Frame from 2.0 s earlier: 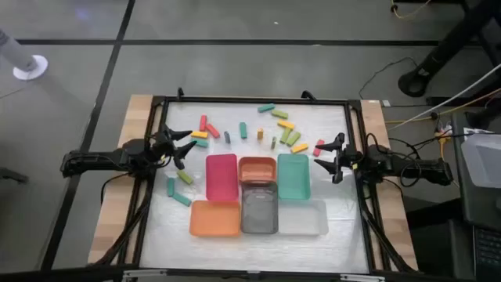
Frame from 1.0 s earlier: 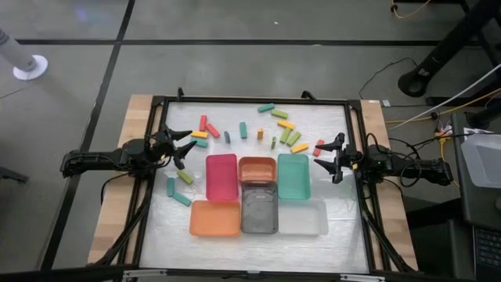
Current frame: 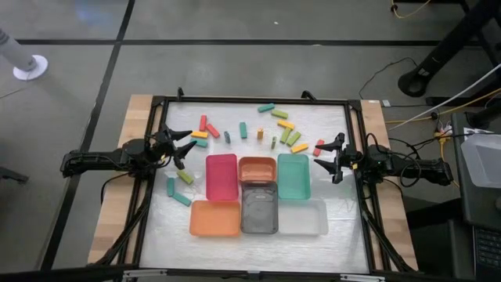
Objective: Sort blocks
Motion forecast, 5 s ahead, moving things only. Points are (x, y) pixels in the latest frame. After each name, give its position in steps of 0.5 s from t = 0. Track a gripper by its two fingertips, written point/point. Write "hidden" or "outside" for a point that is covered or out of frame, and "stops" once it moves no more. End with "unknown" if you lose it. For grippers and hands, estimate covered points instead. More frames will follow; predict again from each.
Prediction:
teal block: (200, 143) (200, 143) (200, 143) (200, 143) (200, 143) (200, 143) (200, 143) (200, 143) (198, 139) (210, 153) (222, 167)
robot's left gripper: (192, 132)/(196, 141) (193, 133)/(196, 140) (190, 123)/(194, 131) (201, 112)/(207, 120) (193, 128)/(197, 137) (194, 136)/(196, 146) (198, 140)/(198, 149) (196, 145)/(197, 148) (197, 142)/(199, 146) (219, 157)/(219, 161) (223, 170)/(223, 176)
robot's right gripper: (313, 159)/(315, 146) (313, 159)/(315, 146) (313, 159)/(315, 146) (314, 152)/(317, 140) (314, 153)/(317, 141) (314, 153)/(317, 141) (314, 153)/(317, 141) (314, 153)/(317, 141) (318, 143)/(323, 132) (325, 130)/(333, 122) (330, 121)/(339, 114)

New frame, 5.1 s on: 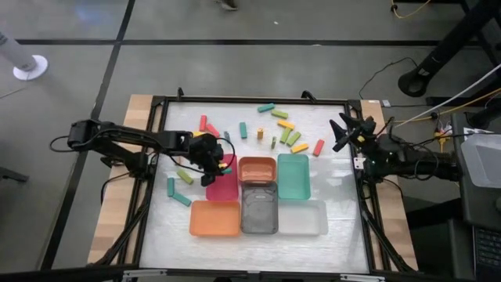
red block: (319, 147) (319, 147) (319, 147) (319, 147) (318, 147) (316, 143) (314, 137) (303, 144) (294, 168) (291, 185) (290, 186)
robot's left gripper: (223, 167)/(224, 173) (224, 166)/(225, 173) (224, 166)/(225, 173) (224, 166)/(225, 173) (224, 166)/(225, 173) (225, 165)/(226, 173) (233, 157)/(235, 164) (235, 139)/(238, 146) (236, 129)/(237, 137) (234, 126)/(234, 135) (231, 129)/(229, 138)
robot's right gripper: (330, 120)/(339, 113) (322, 126)/(333, 124) (315, 137)/(327, 137) (314, 145)/(325, 144) (315, 149)/(324, 148) (314, 146)/(318, 145) (310, 137)/(315, 135) (298, 147)/(301, 144) (294, 174)/(295, 169) (292, 180)/(294, 171) (290, 178)/(293, 168)

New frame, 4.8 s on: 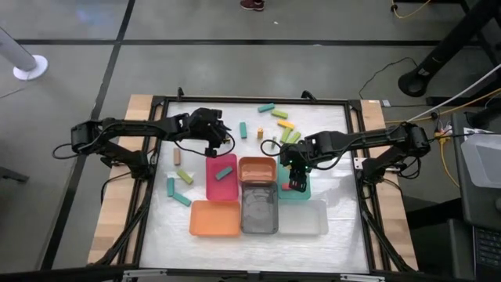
teal block: (227, 137) (227, 137) (227, 137) (226, 137) (226, 136) (225, 133) (223, 138) (218, 163) (216, 179) (216, 180) (219, 188)
yellow block: (260, 134) (260, 134) (260, 134) (260, 134) (260, 134) (260, 134) (260, 134) (260, 134) (259, 136) (258, 142) (258, 145)
robot's left gripper: (231, 130)/(230, 139) (230, 129)/(228, 137) (228, 130)/(226, 138) (228, 130)/(226, 138) (228, 134)/(226, 140) (227, 135)/(227, 137) (230, 129)/(230, 131) (219, 166)/(218, 169) (217, 176)/(216, 179) stops
robot's right gripper: (290, 178)/(293, 168) (290, 178)/(293, 168) (288, 178)/(290, 168) (288, 178)/(290, 168) (287, 178)/(289, 168) (286, 176)/(288, 166) (272, 154)/(274, 143) (260, 138)/(261, 128) (258, 138)/(259, 128) (259, 140)/(260, 130) (261, 143)/(259, 133)

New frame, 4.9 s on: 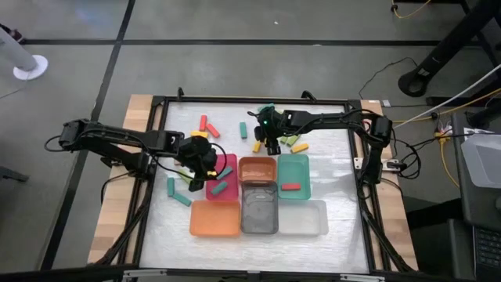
green block: hidden hidden (273, 143) hidden hidden hidden hidden hidden hidden (250, 175) (251, 173)
robot's left gripper: (217, 175)/(217, 179) (217, 175)/(217, 179) (217, 175)/(217, 179) (217, 175)/(217, 179) (218, 175)/(217, 179) (219, 170)/(219, 174) (226, 147)/(226, 151) (212, 124)/(213, 127) (202, 125)/(204, 128) (201, 126)/(202, 130) (204, 132)/(205, 135)
robot's right gripper: (261, 141)/(260, 131) (263, 139)/(260, 129) (279, 144)/(273, 136) (278, 146)/(272, 138) (277, 145)/(272, 139) (274, 142)/(273, 139) (265, 141)/(264, 139) (262, 165)/(260, 162) (260, 168)/(258, 165) (261, 165)/(257, 157) (270, 153)/(268, 146)

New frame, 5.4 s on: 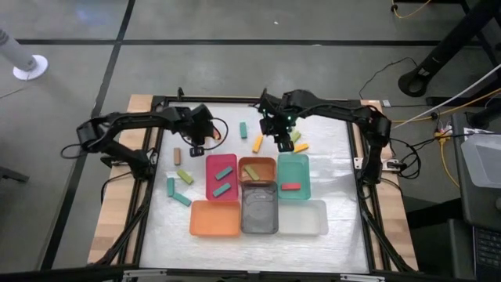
yellow block: hidden hidden hidden hidden hidden hidden hidden (227, 152) (227, 165) (218, 202) (216, 215)
robot's left gripper: (204, 138)/(204, 141) (205, 134)/(205, 137) (205, 133)/(205, 136) (205, 128)/(206, 136) (204, 133)/(205, 137) (211, 129)/(212, 132) (224, 142)/(224, 145) (234, 151)/(233, 155) (234, 165)/(234, 167) (227, 199)/(227, 202) (225, 207)/(225, 211)
robot's right gripper: (275, 142)/(274, 135) (276, 138)/(275, 131) (273, 137)/(272, 130) (273, 137)/(272, 130) (273, 137)/(272, 130) (285, 139)/(284, 132) (289, 141)/(288, 136) (283, 135)/(282, 129) (279, 129)/(279, 123) (271, 132)/(269, 125) (261, 147)/(257, 141)

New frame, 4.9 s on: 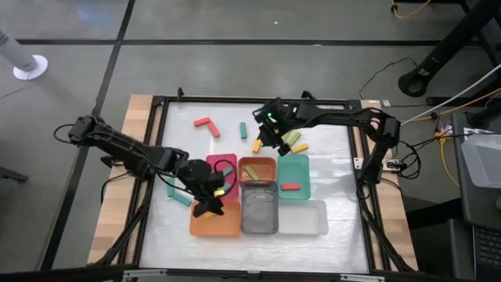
yellow block: (258, 144) (258, 144) (258, 144) (257, 144) (257, 143) hidden hidden (222, 204) (218, 214) stops
yellow block: (213, 213) (226, 222) (223, 227) stops
robot's left gripper: (224, 208)/(223, 212) (223, 210)/(225, 216) (224, 210)/(225, 217) (224, 210)/(225, 217) (228, 202)/(230, 209) (224, 173)/(225, 181) (203, 154)/(203, 162) (198, 156)/(198, 165) (179, 176)/(178, 184) (181, 193)/(179, 201) (182, 193)/(179, 201)
robot's right gripper: (261, 146)/(257, 140) (262, 146)/(258, 141) (259, 145)/(255, 140) (259, 146)/(255, 142) (260, 145)/(258, 143) (251, 138)/(250, 135) (235, 172)/(234, 168) (219, 210)/(217, 206) (217, 217)/(215, 214) (220, 219)/(216, 211) (222, 215)/(217, 207)

